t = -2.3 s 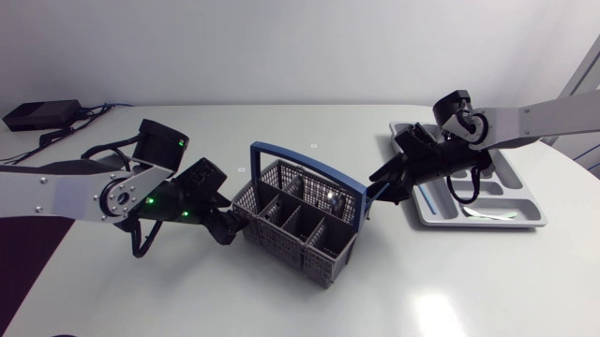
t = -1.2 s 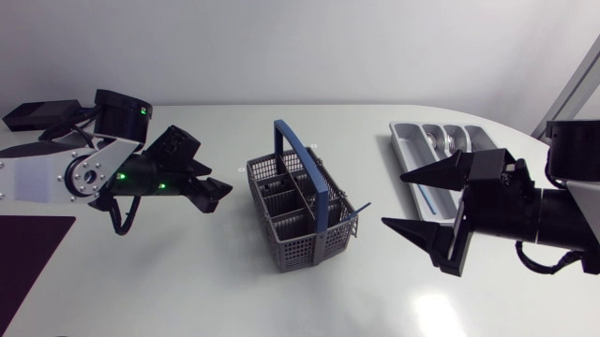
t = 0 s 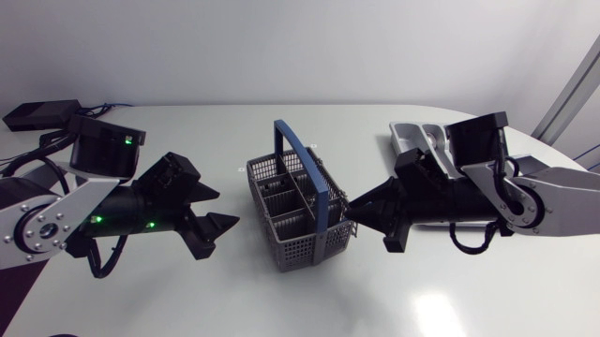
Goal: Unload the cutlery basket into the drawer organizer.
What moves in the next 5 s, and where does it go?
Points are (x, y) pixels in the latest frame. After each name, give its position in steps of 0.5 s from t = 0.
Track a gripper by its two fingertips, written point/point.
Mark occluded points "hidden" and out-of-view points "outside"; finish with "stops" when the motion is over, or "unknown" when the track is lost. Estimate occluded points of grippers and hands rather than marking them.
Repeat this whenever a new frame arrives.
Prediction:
gray cutlery basket with blue handle: (301, 205) (301, 207) (301, 207) (301, 207) (301, 207) (301, 207) (301, 207) (301, 207) (299, 207) (293, 208) (288, 209)
blue chopstick: (340, 222) (336, 222) (320, 207) (432, 139) (449, 172) (439, 177) (428, 181) (427, 185) stops
metal spoon: (310, 204) (309, 205) (309, 205) (309, 205) (309, 205) (309, 205) (309, 205) (309, 205) (308, 209) (304, 218) (301, 227)
robot's left gripper: (220, 194)/(240, 222) (220, 197)/(240, 225) (222, 198)/(242, 226) (223, 199)/(243, 227) (222, 201)/(242, 231) (221, 204)/(241, 234) (221, 204)/(241, 234) (223, 204)/(243, 234) (232, 176)/(253, 196) (241, 165)/(262, 182) (213, 166)/(232, 188)
robot's right gripper: (344, 216)/(349, 207) (337, 214)/(337, 213) (328, 195)/(328, 195) (429, 129)/(429, 129) (455, 168)/(455, 168) (437, 166)/(437, 166) (415, 162)/(415, 162) (415, 162)/(427, 159) (367, 198)/(381, 187) (330, 234)/(343, 215) (357, 197)/(370, 187)

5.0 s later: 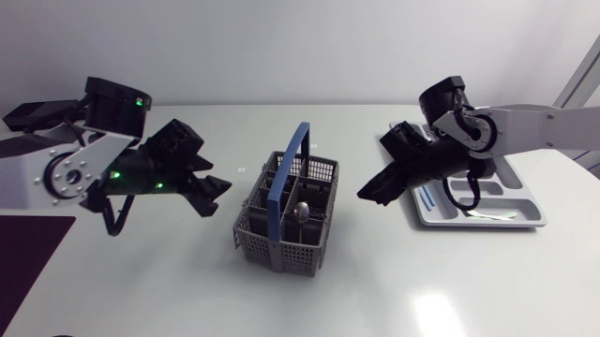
gray cutlery basket with blue handle: (288, 209) (292, 211) (296, 213) (300, 215) (306, 215) (311, 216) (311, 215) (310, 211) stops
metal spoon: (301, 227) (294, 228) (287, 229) (284, 230) (285, 229) (287, 229) (286, 227) (284, 223) (281, 220) (279, 218) (282, 214)
robot's left gripper: (213, 166)/(232, 188) (229, 238)/(235, 254) (239, 234)/(245, 246) (240, 208)/(247, 218) (239, 188)/(250, 202) (215, 176)/(233, 199) (263, 242)/(273, 282) (251, 235)/(264, 269) (244, 226)/(258, 262) stops
robot's right gripper: (357, 197)/(370, 187) (340, 156)/(341, 156) (338, 169)/(338, 169) (361, 206)/(361, 206) (376, 201)/(382, 197) (353, 209)/(369, 191) (325, 234)/(350, 200) (298, 236)/(325, 205) (284, 232)/(316, 214) (276, 226)/(310, 215) (273, 201)/(302, 195)

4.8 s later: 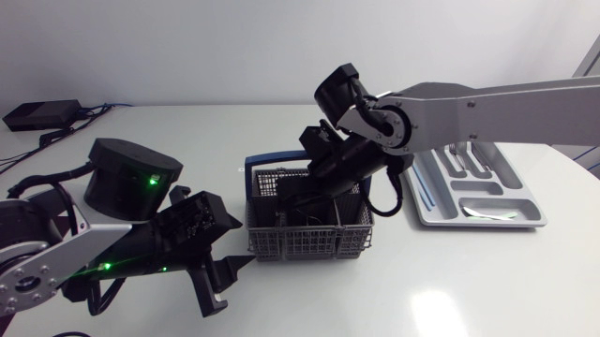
gray cutlery basket with blue handle: (309, 208) (312, 205) (311, 205) (311, 205) (308, 203) (308, 201) (314, 203) (319, 204) (319, 204) (319, 204) (331, 199)
metal spoon: (280, 216) (284, 211) (285, 214) (280, 212) (278, 211) hidden hidden (289, 201) (288, 199) hidden hidden
robot's right gripper: (275, 211)/(305, 204) (268, 198)/(298, 193) (269, 212)/(305, 211) (269, 199)/(280, 201) (270, 200)/(277, 201) (274, 203)/(275, 204) (292, 206)/(292, 206) (284, 210)/(299, 208) (280, 201)/(297, 200) (280, 195)/(295, 195) (283, 192)/(285, 192)

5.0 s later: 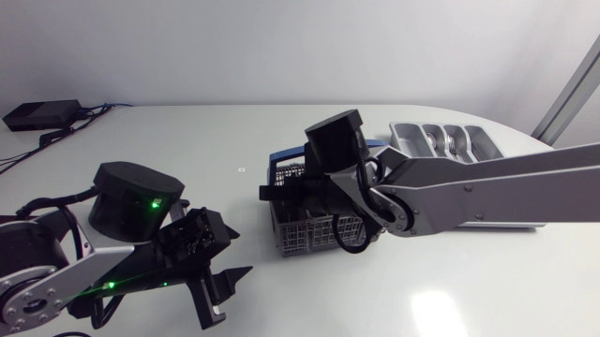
metal spoon: hidden (292, 210) (362, 185) (450, 173) hidden hidden hidden (487, 213) hidden hidden hidden
robot's left gripper: (239, 235)/(252, 271) (239, 235)/(252, 271) (240, 238)/(253, 274) (253, 215)/(268, 253) (274, 203)/(288, 240) (283, 203)/(296, 241) (285, 200)/(298, 238) (316, 184)/(315, 224) (315, 176)/(303, 204) (314, 187)/(304, 203) (314, 187)/(308, 196)
robot's right gripper: (283, 192)/(285, 192) (285, 186)/(286, 186) (348, 138)/(348, 138) (470, 159)/(470, 159) (501, 198)/(501, 198) (503, 213)/(503, 213) (463, 192)/(495, 197) (430, 220)/(462, 207) (411, 233)/(439, 211) (405, 236)/(433, 212) (404, 241)/(431, 216)

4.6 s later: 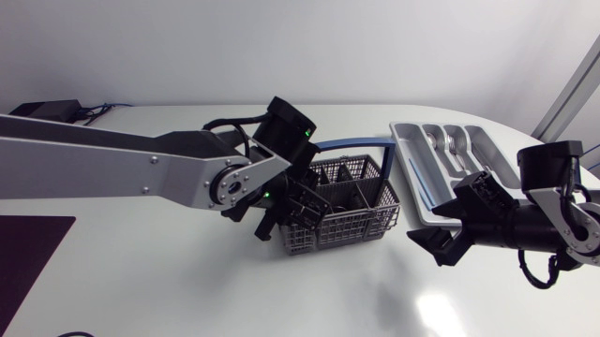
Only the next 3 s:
small metal teaspoon: (338, 212) (338, 212) (338, 212) (340, 211) (341, 198) hidden (399, 99)
robot's left gripper: (315, 189)/(306, 204) (314, 187)/(308, 196) (314, 184)/(308, 193) (318, 186)/(311, 195) (315, 171)/(308, 181) (320, 147)/(320, 147) (367, 135)/(367, 135)
robot's right gripper: (405, 237)/(432, 213) (404, 241)/(431, 216) (405, 242)/(431, 217) (405, 247)/(431, 222) (406, 249)/(432, 221) (410, 243)/(439, 221) (414, 159)/(435, 166)

